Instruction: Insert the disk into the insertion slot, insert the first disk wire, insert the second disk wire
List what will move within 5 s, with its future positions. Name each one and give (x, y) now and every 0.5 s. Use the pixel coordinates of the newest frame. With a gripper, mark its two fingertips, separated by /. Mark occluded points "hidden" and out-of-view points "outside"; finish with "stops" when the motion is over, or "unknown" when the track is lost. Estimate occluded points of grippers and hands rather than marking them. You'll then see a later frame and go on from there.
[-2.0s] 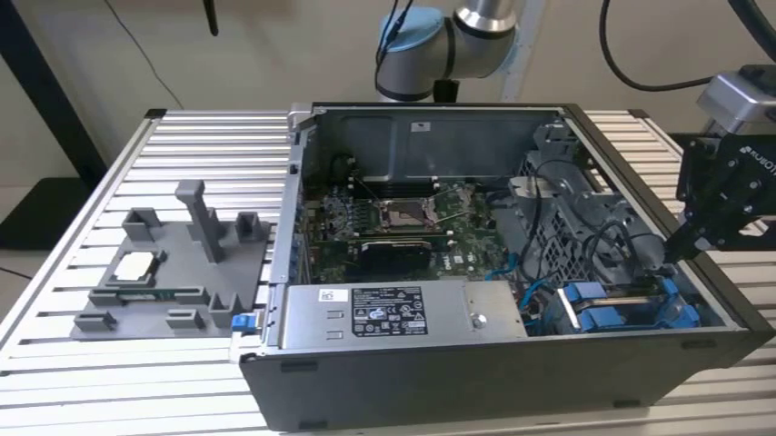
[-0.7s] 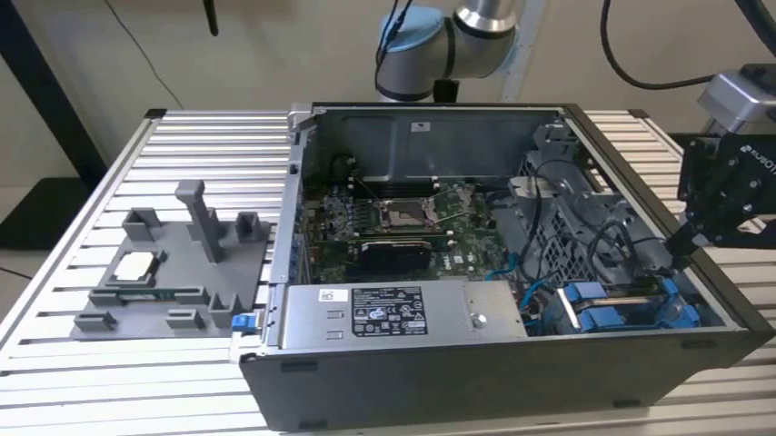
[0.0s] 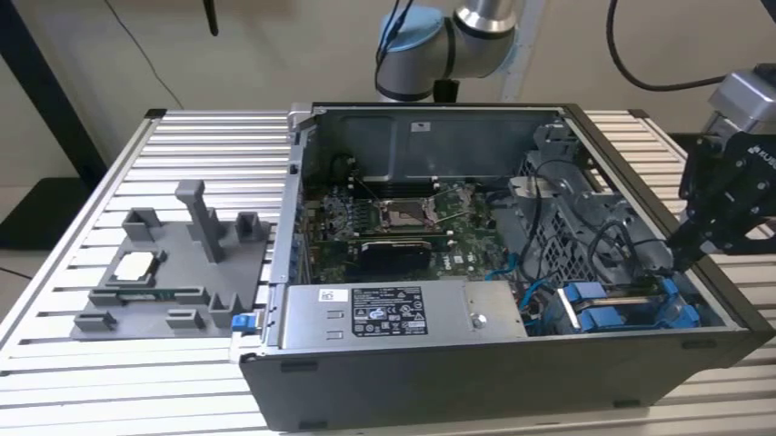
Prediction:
black disk cable: (641, 241) (641, 239) (641, 239) (641, 240) (641, 242) (641, 243) (641, 242) (640, 239) (636, 236) (633, 232) (630, 228)
gripper: (678, 245)/(687, 257) (681, 248)/(690, 261) (681, 252)/(690, 264) (679, 250)/(686, 262) (680, 253)/(683, 257) (681, 253)/(684, 257) (679, 249)/(689, 266) (677, 246)/(689, 269) (671, 234)/(680, 257) (670, 232)/(675, 247) (671, 236)/(674, 242)

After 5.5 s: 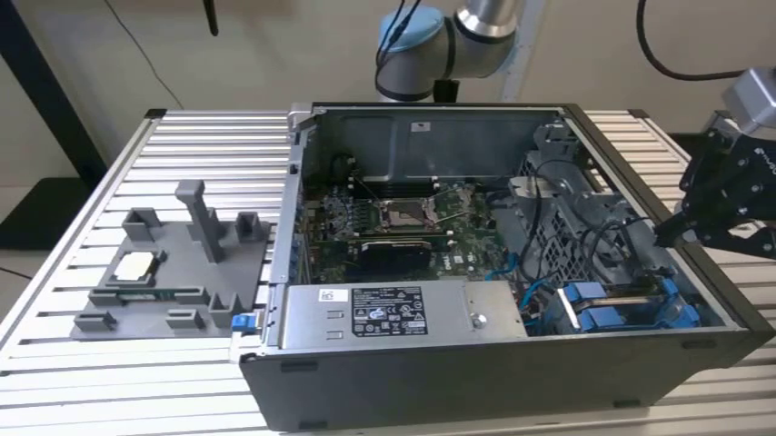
black disk cable: (627, 224) (620, 222) (614, 221) (605, 223) (601, 224) (596, 226) (592, 229) (593, 233) (593, 237) stops
gripper: (663, 234)/(665, 239) (653, 231)/(655, 237) (647, 232)/(649, 238) (638, 235)/(639, 241) (630, 239)/(632, 244) (620, 241)/(623, 247) (616, 245)/(618, 251) (617, 252)/(620, 258) (620, 259)/(623, 265) stops

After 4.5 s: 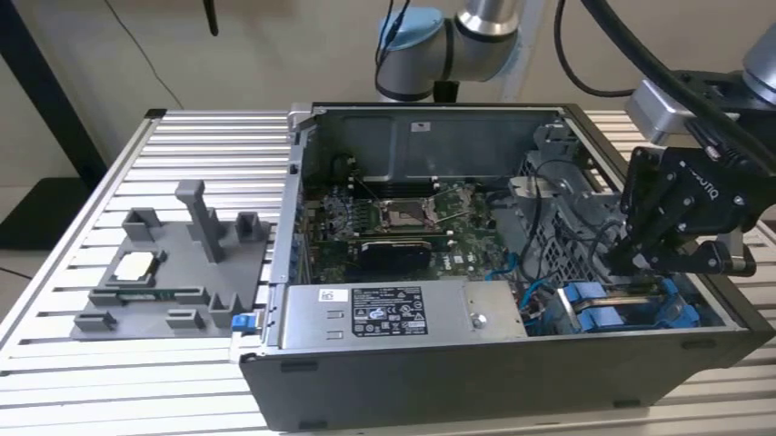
gripper: (620, 263)/(623, 268) (620, 265)/(623, 271) (621, 265)/(624, 271) (621, 266)/(624, 272) (623, 267)/(627, 273) (632, 269)/(635, 275) (634, 271)/(638, 277) (628, 274)/(631, 279) (625, 274)/(628, 279) stops

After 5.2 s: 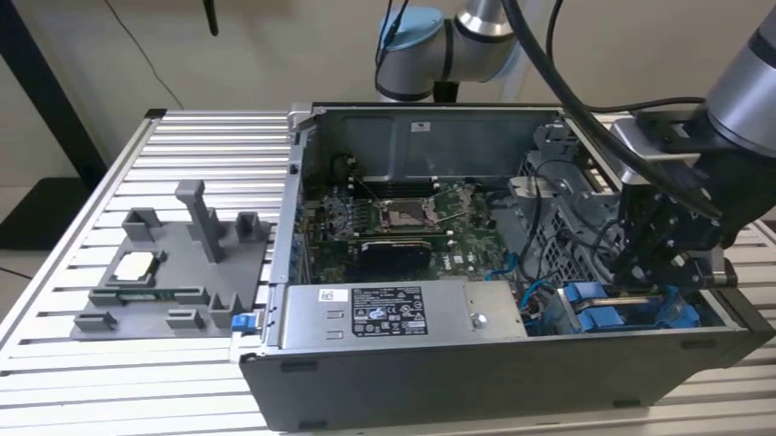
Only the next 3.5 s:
gripper: (623, 271)/(626, 277) (627, 272)/(630, 278) (627, 274)/(630, 279) (625, 277)/(628, 283) (623, 279)/(626, 286) (627, 268)/(634, 281) (634, 258)/(641, 271) (642, 246)/(649, 259)

